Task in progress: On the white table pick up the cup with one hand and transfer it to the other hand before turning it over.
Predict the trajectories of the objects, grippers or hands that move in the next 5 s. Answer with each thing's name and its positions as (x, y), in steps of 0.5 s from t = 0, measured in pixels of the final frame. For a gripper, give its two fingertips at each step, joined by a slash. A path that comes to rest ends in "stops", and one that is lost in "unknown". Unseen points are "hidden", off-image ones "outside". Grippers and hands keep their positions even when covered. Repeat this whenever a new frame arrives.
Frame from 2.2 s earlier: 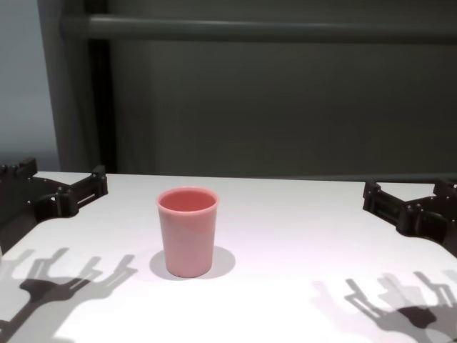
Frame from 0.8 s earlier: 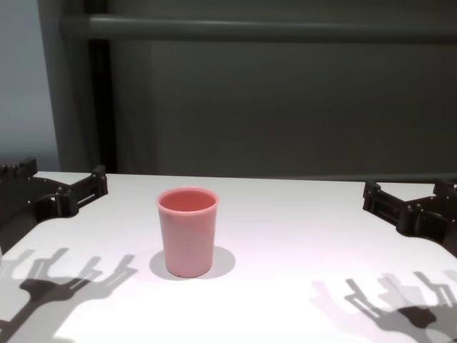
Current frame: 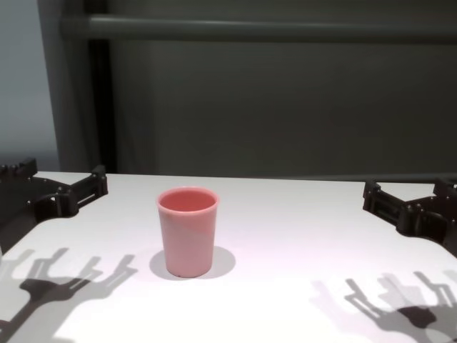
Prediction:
robot's left gripper: (33, 157)/(98, 165) (33, 157)/(98, 164) (33, 157)/(98, 164) (33, 157)/(98, 165) (41, 154)/(105, 164) (51, 138)/(114, 160) (67, 104)/(126, 147) (102, 78)/(147, 142) (130, 78)/(154, 152) (138, 105)/(140, 179) (140, 134)/(126, 204)

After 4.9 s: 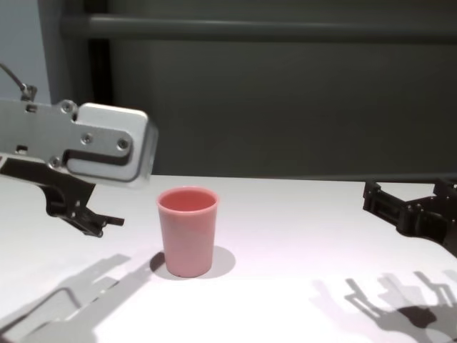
pink plastic cup: (188, 231) (188, 231) (188, 231) (188, 230) (188, 230) (188, 229) (190, 231) (191, 226) (200, 213) (211, 199) (207, 148)
robot's left gripper: (138, 129)/(127, 199) (157, 150)/(135, 217) (184, 166)/(152, 229) (194, 178)/(158, 238) (193, 182)/(155, 238) (194, 187)/(155, 238) (193, 194)/(162, 235) (184, 204)/(168, 227) (180, 212)/(175, 219) (193, 210)/(191, 215) (202, 174)/(201, 180)

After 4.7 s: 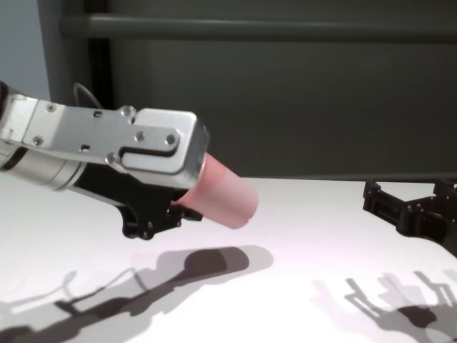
pink plastic cup: (216, 189) (201, 120) (216, 87) (239, 74) (262, 79) (272, 71) (281, 56) (293, 49) (300, 48) stops
robot's left gripper: (199, 202)/(197, 207) (202, 150)/(202, 155) (211, 96)/(213, 101) (240, 87)/(242, 91) (260, 92)/(262, 96) (265, 84)/(267, 88) (273, 69)/(275, 73) (290, 62)/(292, 66) (297, 62)/(299, 66) stops
robot's right gripper: (371, 177)/(437, 177) (371, 177)/(437, 177) (371, 177)/(437, 177) (371, 177)/(437, 177) (371, 177)/(437, 177) (371, 177)/(437, 177) (371, 177)/(437, 177) (371, 177)/(437, 177) (371, 177)/(437, 177) (366, 172)/(432, 172) (356, 149)/(417, 157)

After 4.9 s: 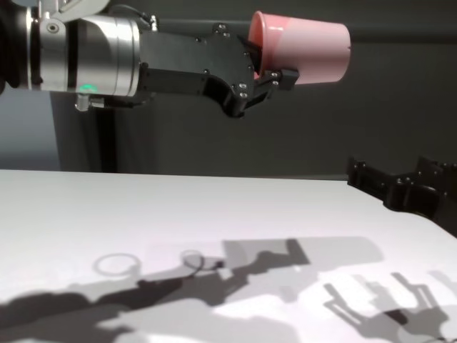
robot's right gripper: (357, 155)/(420, 160) (365, 121)/(413, 146) (386, 90)/(402, 137) (392, 66)/(387, 123) (392, 44)/(380, 104) (382, 26)/(369, 87) (371, 20)/(358, 81) (365, 23)/(351, 82) (361, 21)/(346, 79) (355, 20)/(340, 78) (351, 19)/(336, 76)

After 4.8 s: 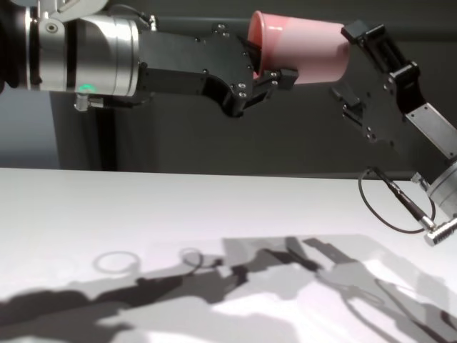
robot's right gripper: (352, 20)/(337, 77) (349, 19)/(334, 76) (344, 19)/(329, 75) (339, 12)/(323, 69) (334, 7)/(318, 64) (329, 8)/(313, 65) (328, 8)/(309, 64) (328, 6)/(308, 62) (328, 9)/(312, 57) stops

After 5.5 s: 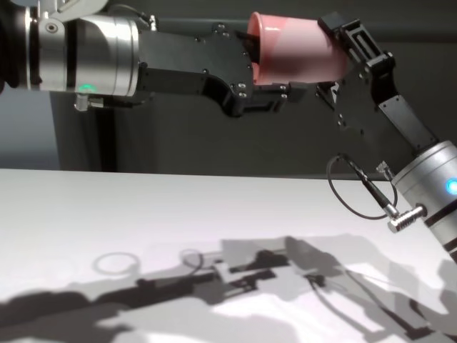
pink plastic cup: (296, 50) (296, 51) (296, 51) (292, 57) (292, 58) (292, 58) (292, 58) (292, 58) (292, 58) (294, 64) (298, 73)
robot's left gripper: (295, 52)/(305, 78) (292, 43)/(310, 88) (279, 47)/(300, 102) (235, 65)/(260, 119) (173, 49)/(209, 99) (113, 61)/(162, 99) (73, 109)/(128, 133) (77, 132)/(132, 148) (102, 129)/(157, 142) (112, 127)/(167, 140) (112, 126)/(167, 139)
robot's right gripper: (327, 12)/(313, 54) (327, 12)/(312, 54) (327, 12)/(312, 55) (327, 13)/(312, 55) (327, 12)/(312, 54) (327, 12)/(312, 54) (327, 12)/(312, 54) (327, 12)/(312, 54) (327, 12)/(312, 54) (327, 13)/(313, 55) (324, 24)/(315, 65)

